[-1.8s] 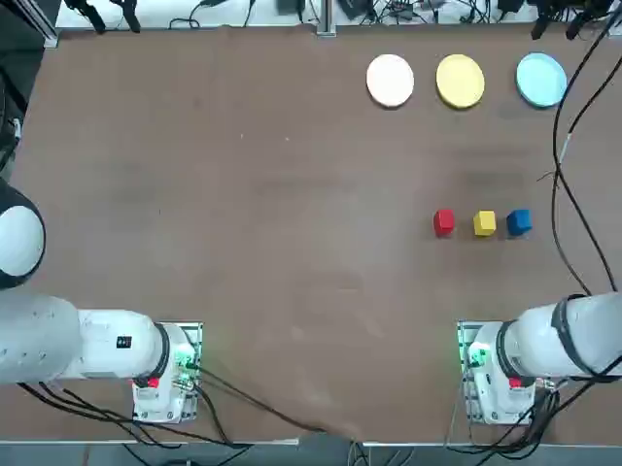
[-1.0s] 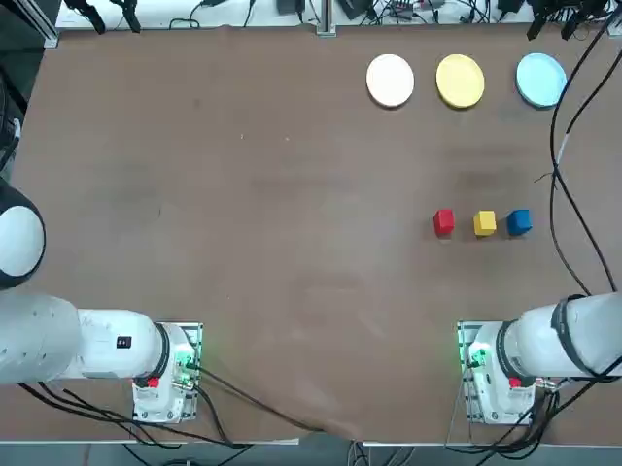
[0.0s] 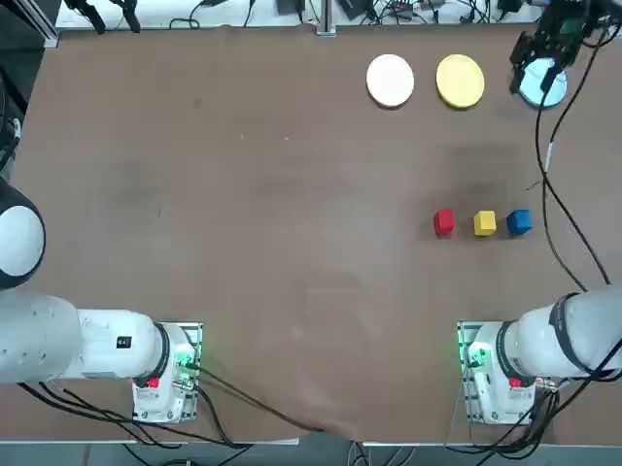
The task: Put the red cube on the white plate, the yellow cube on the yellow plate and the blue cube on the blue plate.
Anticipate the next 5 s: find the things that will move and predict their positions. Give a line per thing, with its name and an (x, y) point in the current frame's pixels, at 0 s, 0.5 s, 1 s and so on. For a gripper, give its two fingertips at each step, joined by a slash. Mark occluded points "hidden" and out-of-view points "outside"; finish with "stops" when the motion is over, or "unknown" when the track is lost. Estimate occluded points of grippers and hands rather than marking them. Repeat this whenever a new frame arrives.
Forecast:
red cube: (444, 222) (444, 222) (444, 222) (444, 222) (444, 222) (444, 222) (444, 222) (444, 222) (443, 218) (444, 177) (432, 117)
right gripper: (513, 92)/(544, 91) (468, 129)/(497, 127) (448, 173)/(475, 173) (442, 194)/(468, 194) (438, 208)/(464, 208) (437, 213)/(463, 213) (435, 218)/(459, 217) (432, 227)/(457, 226) (432, 223)/(454, 222) (431, 183)/(455, 181) (420, 123)/(444, 120)

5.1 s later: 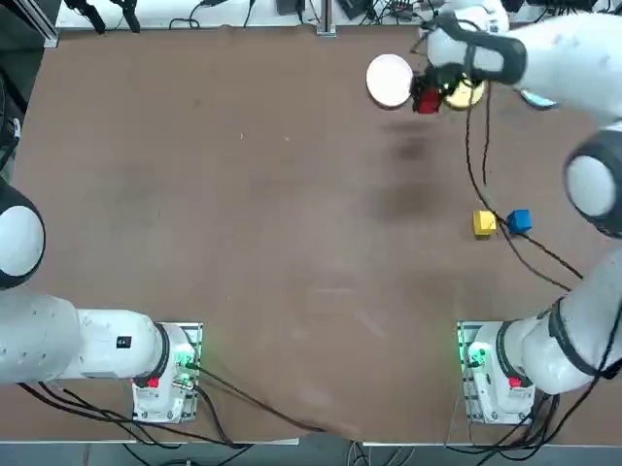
red cube: (428, 101) (409, 86) (390, 72) (389, 76) stops
right gripper: (416, 108)/(440, 104) (398, 93)/(421, 89) (381, 78)/(401, 74) (380, 81)/(400, 77) (379, 77)/(403, 74) (400, 55)/(424, 54) (430, 49)/(456, 50) (455, 82)/(483, 83) (465, 138)/(492, 139) (475, 195)/(502, 196) (475, 212)/(500, 213)

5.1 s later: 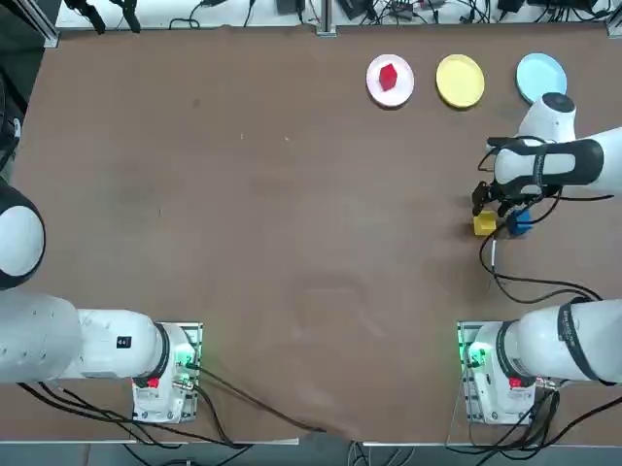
yellow cube: (485, 223) (485, 223) (485, 223) (485, 222) (492, 189) (499, 126) (492, 77) (471, 74) (465, 76) stops
right gripper: (475, 215)/(501, 216) (474, 217)/(500, 218) (472, 223)/(497, 224) (472, 224)/(496, 224) (479, 192)/(503, 191) (486, 130)/(512, 127) (479, 81)/(505, 76) (460, 79)/(483, 74) (455, 79)/(478, 75) (453, 68)/(476, 66) (472, 71)/(497, 71)

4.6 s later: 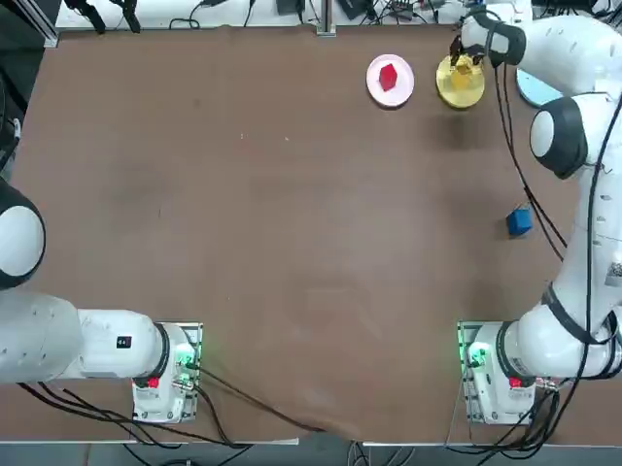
right gripper: (452, 65)/(475, 64) (478, 73)/(505, 73) (505, 81)/(534, 82) (518, 113)/(548, 114) (517, 168)/(545, 169) (516, 200)/(542, 200) (514, 209)/(539, 209) (511, 217)/(536, 217) (511, 220)/(535, 220) (510, 222)/(534, 222) (509, 224)/(533, 224)

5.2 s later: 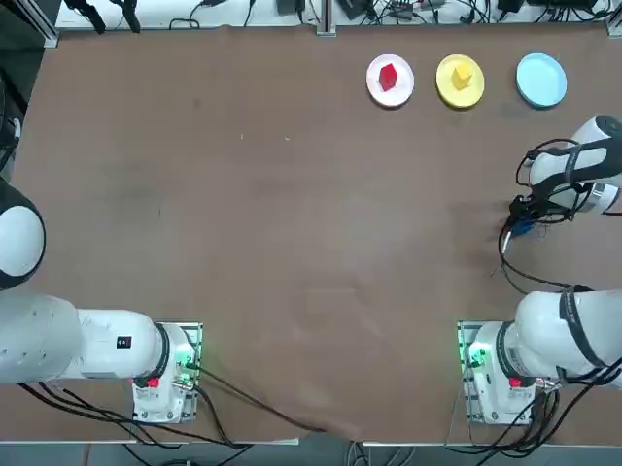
blue cube: (521, 222) (528, 196) (557, 118) (553, 81) (552, 70) (550, 81) (545, 86) stops
right gripper: (510, 223)/(533, 223) (517, 199)/(540, 196) (543, 121)/(570, 116) (541, 84)/(566, 80) (540, 75)/(564, 70) (540, 81)/(563, 77) (536, 75)/(562, 73) (544, 35)/(572, 30) (541, 15)/(570, 14) (530, 33)/(561, 32) (521, 47)/(554, 47)

